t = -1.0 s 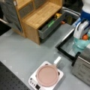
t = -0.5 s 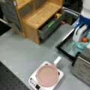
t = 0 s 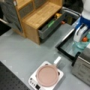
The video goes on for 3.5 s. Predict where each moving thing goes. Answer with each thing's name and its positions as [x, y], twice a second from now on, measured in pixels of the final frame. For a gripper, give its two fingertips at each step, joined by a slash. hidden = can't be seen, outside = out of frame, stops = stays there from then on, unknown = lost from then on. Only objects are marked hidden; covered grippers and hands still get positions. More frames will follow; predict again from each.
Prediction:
orange toy carrot: [85, 40] [83, 42] [82, 42] [82, 41] stops
gripper: [84, 37]/[81, 40] [84, 34]/[80, 39] [85, 33]/[79, 39] [85, 30]/[81, 36] [80, 27]/[84, 34] [74, 23]/[83, 29] [69, 23]/[80, 29] [67, 22]/[78, 27]

